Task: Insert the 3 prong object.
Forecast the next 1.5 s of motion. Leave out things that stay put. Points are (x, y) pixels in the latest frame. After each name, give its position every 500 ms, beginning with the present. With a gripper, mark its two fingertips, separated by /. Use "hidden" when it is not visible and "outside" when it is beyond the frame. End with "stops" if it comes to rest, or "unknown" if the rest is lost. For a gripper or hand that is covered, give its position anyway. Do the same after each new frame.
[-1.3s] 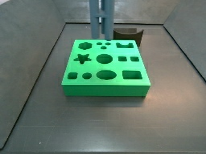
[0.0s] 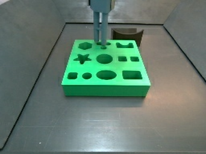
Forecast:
blue three-prong object: (101, 15) (104, 20) (104, 22) (104, 24)
robot gripper: (89, 6)/(113, 9) (93, 7)/(114, 13) (94, 9)/(114, 15) (93, 10)/(113, 17)

